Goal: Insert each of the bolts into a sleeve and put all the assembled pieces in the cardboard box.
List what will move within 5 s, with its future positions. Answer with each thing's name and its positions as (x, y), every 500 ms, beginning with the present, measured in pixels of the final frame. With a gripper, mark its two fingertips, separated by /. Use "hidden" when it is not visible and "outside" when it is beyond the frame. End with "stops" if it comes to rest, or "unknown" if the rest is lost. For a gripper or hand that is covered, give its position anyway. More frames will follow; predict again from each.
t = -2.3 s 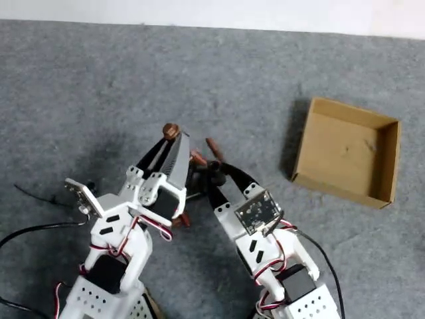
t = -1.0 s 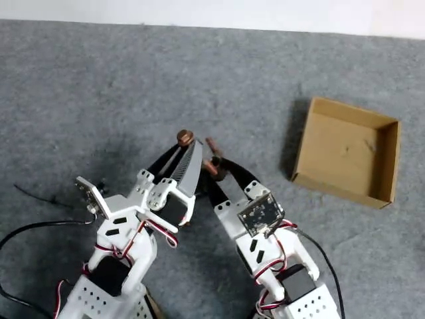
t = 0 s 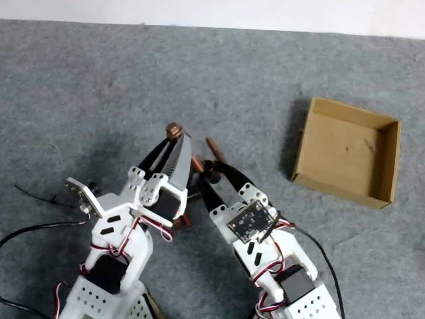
copper bolt: (187, 148) (187, 151) (195, 160) (203, 169) (218, 169) (255, 162) (306, 152) (344, 128) hidden hidden (330, 167)
black sleeve: (211, 171) (206, 177) (206, 178) (209, 177) (220, 172) (254, 162) (305, 152) (343, 126) hidden hidden (333, 165)
left gripper: (170, 137)/(185, 133) (172, 141)/(187, 136) (181, 151)/(196, 148) (190, 159)/(207, 159) (172, 153)/(203, 155) (140, 144)/(187, 139) (135, 143)/(183, 136) (135, 143)/(183, 136) (137, 149)/(184, 141) (131, 149)/(179, 139) (122, 149)/(168, 135)
right gripper: (201, 174)/(216, 163) (196, 178)/(210, 168) (197, 178)/(211, 168) (201, 177)/(216, 166) (212, 171)/(227, 161) (244, 160)/(260, 153) (296, 150)/(312, 148) (336, 122)/(351, 124) (329, 158)/(342, 167) (310, 159)/(327, 164) (257, 168)/(275, 166)

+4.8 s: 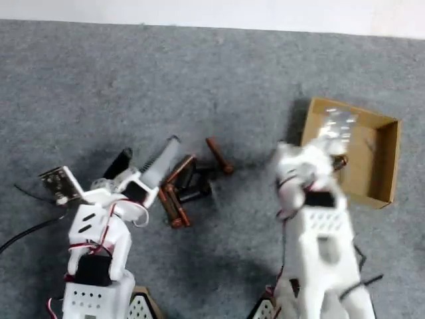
left gripper: (128, 149)/(175, 138) (112, 148)/(157, 131) (103, 149)/(147, 128) stops
right gripper: (299, 159)/(319, 162) (193, 181)/(209, 173) (185, 200)/(195, 184) (184, 201)/(194, 185) (184, 202)/(193, 185) (185, 200)/(196, 183) (186, 202)/(196, 184) (185, 201)/(196, 183) (186, 202)/(198, 183) stops

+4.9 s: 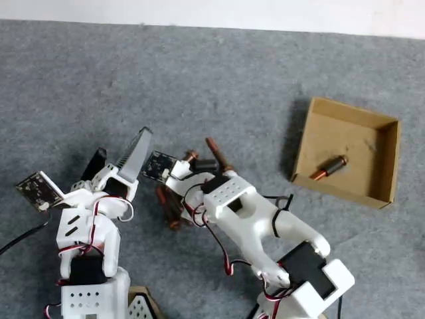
copper bolt: (167, 209) (167, 209) (165, 210) (164, 211) (164, 211) (163, 211) (161, 211) (147, 215) stops
copper bolt: (177, 205) (177, 205) (173, 207) (172, 208) (172, 208) (171, 209) (169, 209) (159, 212) stops
left gripper: (102, 149)/(146, 128) (102, 149)/(146, 128) (102, 149)/(146, 128) (102, 149)/(146, 128) (99, 149)/(143, 127) (95, 150)/(139, 126) stops
right gripper: (187, 203)/(201, 183) (188, 203)/(201, 182) (186, 205)/(203, 182) (184, 205)/(205, 180) (182, 206)/(203, 180) (180, 207)/(199, 181) (175, 207)/(193, 181) (172, 206)/(185, 185) (175, 204)/(185, 187) (192, 203)/(200, 190) (191, 202)/(199, 189)

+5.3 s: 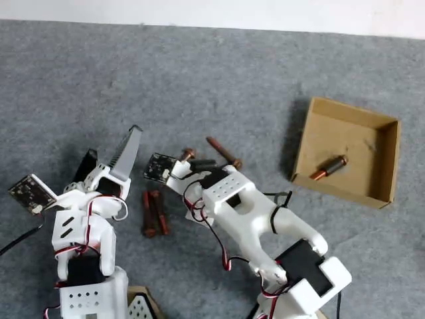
black sleeve: (205, 165) hidden hidden (205, 165) (205, 165) (205, 164) (206, 162) (206, 161) (201, 161) (193, 159) (192, 159)
left gripper: (93, 150)/(136, 126) (93, 150)/(136, 126) (93, 150)/(136, 126) (118, 156)/(152, 148) (136, 164)/(163, 164) (149, 164)/(175, 164) (163, 158)/(188, 160) (172, 153)/(194, 158) (171, 151)/(189, 160) (170, 153)/(183, 158) (171, 156)/(183, 161)
right gripper: (191, 201)/(199, 189) (196, 197)/(205, 186) (201, 193)/(212, 183) (218, 181)/(230, 173) (223, 182)/(234, 174) (225, 182)/(237, 175) (227, 182)/(239, 174) (228, 181)/(240, 174) (229, 182)/(241, 175) stops

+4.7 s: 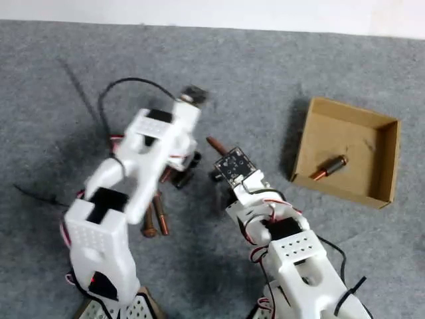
copper bolt: (173, 163) (169, 169) hidden (111, 135) (136, 142) (147, 158) (122, 151) stops
left gripper: (173, 152)/(185, 158) (171, 158)/(182, 163) (150, 151)/(161, 154) (117, 139)/(130, 136) (129, 137)/(145, 134) (147, 140)/(175, 136) (124, 140)/(157, 138) (108, 141)/(143, 140) (112, 141)/(138, 142) (116, 141)/(135, 143) (120, 141)/(133, 142)
right gripper: (229, 185)/(241, 177) (229, 185)/(241, 177) (229, 185)/(241, 177) (215, 183)/(227, 176) (206, 172)/(218, 164) (199, 166)/(211, 158) (199, 166)/(211, 158) (200, 171)/(212, 163) (203, 169)/(215, 161) stops

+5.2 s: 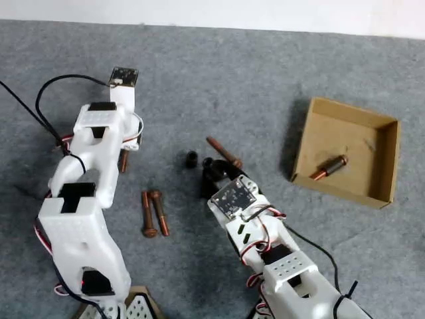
copper bolt: (126, 150) hidden (137, 134) (159, 143) (171, 150) (185, 159) (173, 152) (168, 148) (168, 149) (172, 153) (177, 157)
black sleeve: (212, 168) (212, 168) (210, 169) (198, 177) (197, 178) (202, 175) (192, 177) (187, 179) (185, 181) (188, 178) (191, 174)
left gripper: (121, 141)/(133, 142) (126, 137)/(138, 139) (130, 126)/(143, 128) (147, 135)/(162, 131) (157, 141)/(173, 137) (173, 149)/(188, 146) (160, 142)/(175, 138) (155, 137)/(170, 133) (155, 137)/(169, 134) (159, 142)/(174, 139) (163, 146)/(179, 142)
right gripper: (204, 169)/(216, 161) (204, 169)/(216, 161) (202, 170)/(214, 162) (190, 177)/(202, 168) (190, 178)/(202, 169) (195, 175)/(207, 165) (184, 178)/(196, 167) (179, 181)/(190, 170) (177, 184)/(186, 173) (180, 181)/(191, 169) (183, 175)/(194, 164)

